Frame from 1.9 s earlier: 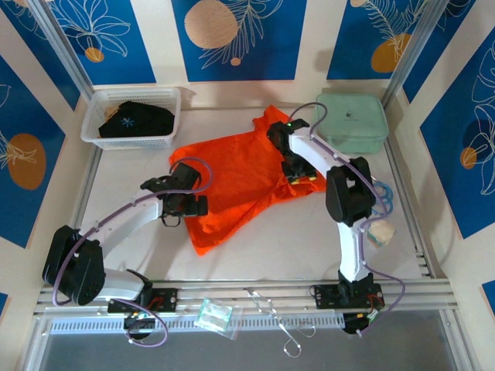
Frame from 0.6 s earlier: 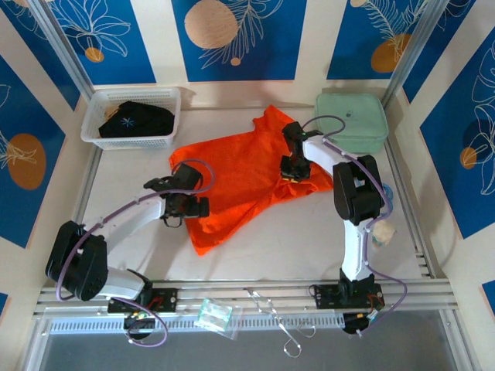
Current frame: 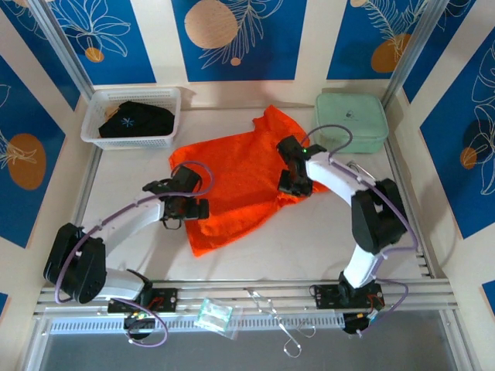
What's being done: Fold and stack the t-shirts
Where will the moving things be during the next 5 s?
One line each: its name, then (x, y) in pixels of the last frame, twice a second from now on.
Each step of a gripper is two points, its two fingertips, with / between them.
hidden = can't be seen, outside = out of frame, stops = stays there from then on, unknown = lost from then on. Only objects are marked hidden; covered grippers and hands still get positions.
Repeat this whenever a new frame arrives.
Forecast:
orange t-shirt: (245, 179) (257, 188) (258, 188) (259, 189) (265, 196) (266, 197) (266, 197) (265, 198) stops
robot's left gripper: (174, 213)/(202, 212) (176, 211)/(203, 210) (177, 214)/(203, 214) (183, 217)/(206, 215) (187, 214)/(214, 213) (177, 151)/(201, 148) (186, 152)/(206, 150) (197, 155)/(197, 155) (211, 182)/(225, 188) (207, 168)/(230, 176) (216, 178)/(233, 184)
robot's right gripper: (292, 193)/(293, 193) (302, 238)/(307, 240) (309, 207)/(314, 209) (313, 205)/(313, 205) (322, 215)/(325, 217) (318, 208)/(321, 210) (306, 208)/(308, 209) (303, 207)/(304, 207) (304, 207)/(305, 208) (306, 208)/(307, 209) (310, 208)/(312, 209)

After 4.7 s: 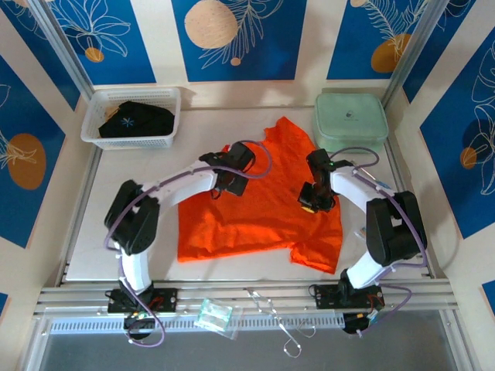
robot's left gripper: (215, 175)/(236, 184) (219, 171)/(238, 178) (227, 164)/(241, 179) (222, 169)/(231, 182) (226, 176)/(232, 185) (222, 180)/(225, 187) (224, 175)/(226, 179) (222, 170)/(223, 173) (207, 150)/(207, 150) (192, 142)/(192, 142) (195, 152)/(195, 152)
robot's right gripper: (308, 208)/(309, 209) (310, 209)/(312, 210) (310, 209)/(311, 210) (310, 210)/(311, 210) (311, 210)/(313, 211) (312, 211)/(313, 211) (311, 210)/(313, 211) (310, 210)/(311, 210) (299, 149)/(305, 150) (290, 143)/(299, 143) (294, 162)/(295, 162)

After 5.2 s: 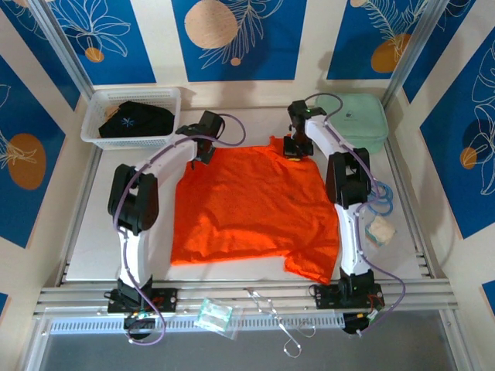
orange t-shirt: (256, 207) (252, 214) (251, 215) (251, 215) (251, 215) (249, 203) (253, 172) (255, 191) (236, 210) (242, 180) (244, 160)
robot's left gripper: (195, 151)/(195, 152) (193, 158)/(194, 158) (192, 157)/(192, 157) (192, 159)/(192, 159) (192, 159)/(192, 160) (188, 153)/(189, 153) (139, 110)/(140, 110) (107, 145)/(107, 145) (118, 127)/(119, 127) (165, 120)/(165, 120) (174, 121)/(175, 121)
robot's right gripper: (293, 159)/(293, 159) (273, 194)/(276, 194) (290, 167)/(300, 170) (289, 168)/(300, 172) (288, 172)/(292, 174) (293, 155)/(294, 155) (345, 117)/(346, 117) (394, 163)/(395, 162) (338, 123)/(339, 122) (312, 91)/(313, 91) (297, 105)/(297, 105)

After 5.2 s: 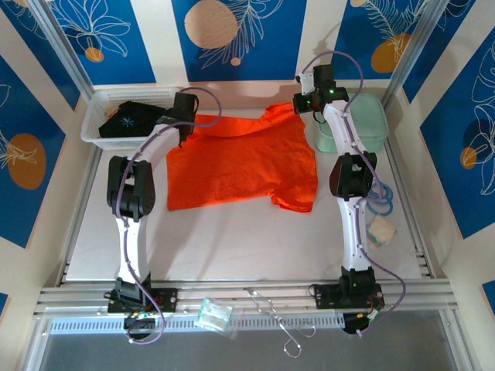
orange t-shirt: (244, 158) (244, 154) (257, 145) (240, 192) (242, 205) (247, 183) (247, 175) (245, 182) (244, 185) stops
robot's left gripper: (175, 120)/(175, 120) (168, 113)/(168, 113) (108, 117)/(108, 117) (91, 120)/(92, 120) (152, 137)/(152, 137) (183, 127)/(183, 127) (184, 127)/(185, 128) (180, 132)/(180, 132) (179, 135)/(179, 135) (176, 145)/(185, 151) (169, 123)/(190, 136)
robot's right gripper: (296, 104)/(296, 104) (312, 101)/(313, 101) (388, 103)/(389, 103) (396, 101)/(397, 101) (324, 119)/(325, 119) (314, 98)/(314, 98) (305, 114)/(306, 114) (308, 135)/(309, 135) (309, 155)/(309, 155) (306, 166)/(306, 166) (298, 181)/(310, 181)

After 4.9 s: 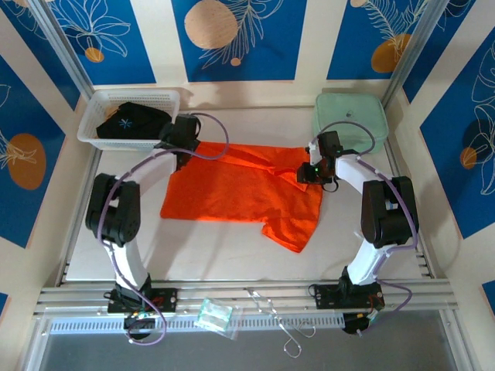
robot's left gripper: (171, 131)/(188, 141) (159, 116)/(188, 126) (142, 166)/(172, 169) (139, 177)/(169, 179) (136, 203)/(162, 199) (144, 220)/(163, 210) (153, 214)/(164, 209) (158, 209)/(158, 209) (161, 204)/(161, 204) (159, 201)/(160, 201) (158, 201)/(159, 201)
robot's right gripper: (300, 179)/(309, 179) (290, 159)/(299, 160) (280, 161)/(280, 161) (270, 183)/(271, 183) (272, 168)/(278, 170) (287, 176)/(294, 177) (292, 182)/(297, 183) (294, 181)/(299, 181) (268, 225)/(271, 218) (276, 263)/(276, 249) (278, 268)/(277, 257)

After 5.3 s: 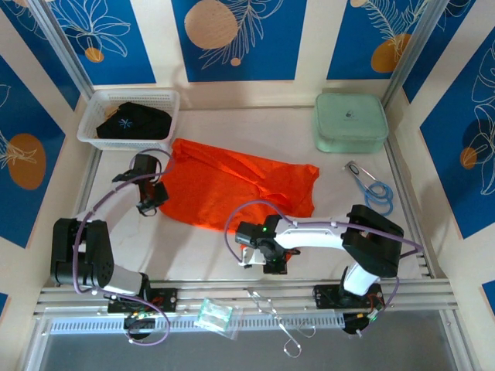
orange t-shirt: (241, 197) (235, 198) (235, 189) (231, 183) (230, 182) (230, 182) (230, 182) (231, 183) (232, 184) (226, 190) (224, 198)
robot's left gripper: (158, 202)/(158, 202) (150, 203)/(151, 203) (150, 179)/(150, 179) (155, 166)/(155, 166) (155, 160)/(162, 159) (153, 160)/(172, 157) (157, 161)/(175, 159) (170, 175)/(181, 174) (176, 184)/(187, 185) (177, 218)/(189, 220) (180, 198)/(198, 199)
robot's right gripper: (277, 264)/(277, 264) (278, 243)/(278, 243) (294, 208)/(294, 207) (295, 190)/(296, 189) (290, 186)/(290, 186) (287, 187)/(306, 170) (290, 191)/(301, 191) (284, 213)/(285, 213) (293, 202)/(293, 202) (291, 169)/(291, 169) (289, 147)/(289, 147)

